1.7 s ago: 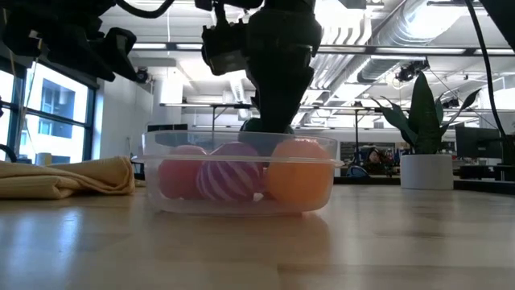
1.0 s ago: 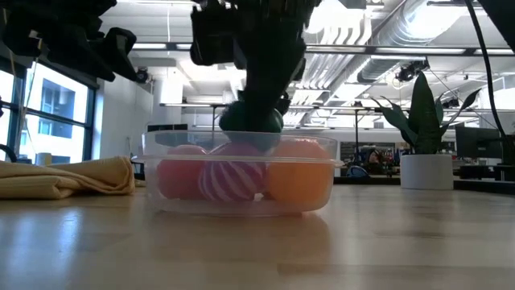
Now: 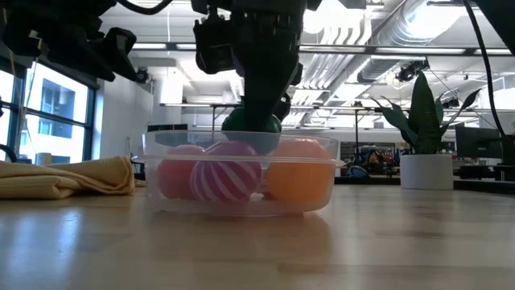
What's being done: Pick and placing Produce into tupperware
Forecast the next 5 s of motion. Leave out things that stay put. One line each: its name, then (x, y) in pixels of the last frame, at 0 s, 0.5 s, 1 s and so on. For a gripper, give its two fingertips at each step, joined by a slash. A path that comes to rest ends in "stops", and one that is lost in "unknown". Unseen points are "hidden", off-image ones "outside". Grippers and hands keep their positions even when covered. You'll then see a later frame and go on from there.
dark green round produce: (251, 130) (255, 133) (257, 138) (257, 149) (257, 161) stops
robot's right gripper: (250, 153)/(253, 167) (255, 157)/(259, 168) (255, 157)/(260, 169) (259, 158)/(265, 171) (247, 88)/(257, 99) (269, 70)/(276, 83) (277, 86)/(288, 84) (236, 82)/(249, 87) (301, 4)/(306, 9) (387, 4)/(389, 10) outside

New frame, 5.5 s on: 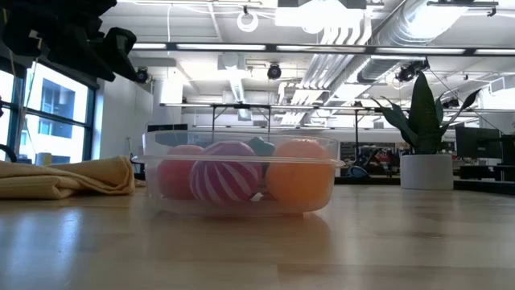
robot's left gripper: (136, 80)/(115, 81) (135, 80)/(114, 81) (135, 80)/(114, 81) (136, 80)/(115, 81) (135, 80)/(114, 81) (135, 80)/(114, 81) (135, 80)/(114, 81) (138, 66)/(115, 62) (149, 64)/(132, 60) (176, 12)/(168, 4) outside
robot's right gripper: outside outside outside (413, 14)/(413, 14) (401, 40)/(401, 40) (396, 68)/(396, 68) (394, 91)/(394, 91) stops

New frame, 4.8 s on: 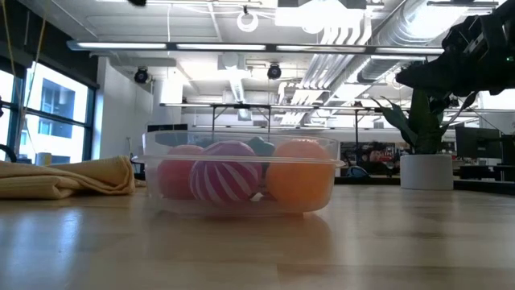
robot's left gripper: outside outside outside (106, 6)/(97, 3) (114, 53)/(113, 53) (119, 66)/(118, 66) stops

